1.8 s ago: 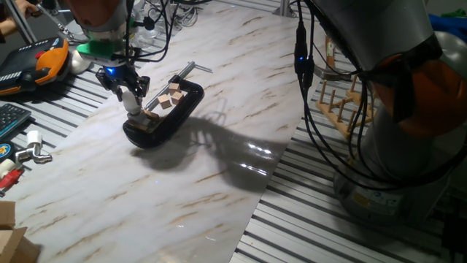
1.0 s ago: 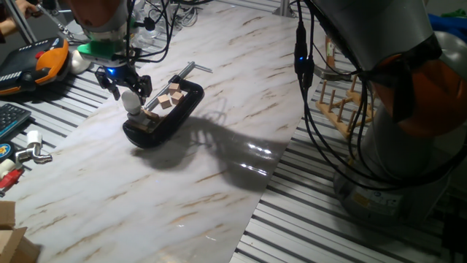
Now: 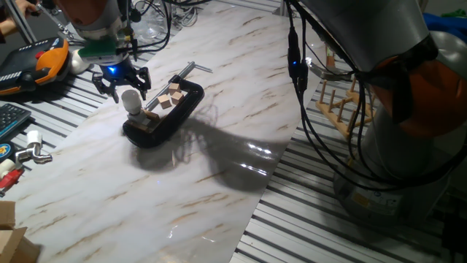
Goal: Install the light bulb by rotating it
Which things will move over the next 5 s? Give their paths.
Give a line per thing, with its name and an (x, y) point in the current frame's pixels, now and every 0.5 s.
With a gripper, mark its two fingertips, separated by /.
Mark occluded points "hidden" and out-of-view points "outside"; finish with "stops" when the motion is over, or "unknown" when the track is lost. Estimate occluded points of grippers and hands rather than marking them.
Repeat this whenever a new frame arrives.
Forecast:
gripper: (117, 99)/(142, 96) (117, 100)/(141, 95) (117, 101)/(140, 93) (117, 102)/(140, 93) (118, 103)/(139, 92) (120, 104)/(138, 91) (122, 105)/(137, 91) (124, 106)/(136, 90) (125, 105)/(133, 89) (126, 104)/(132, 93) (127, 104)/(132, 93)

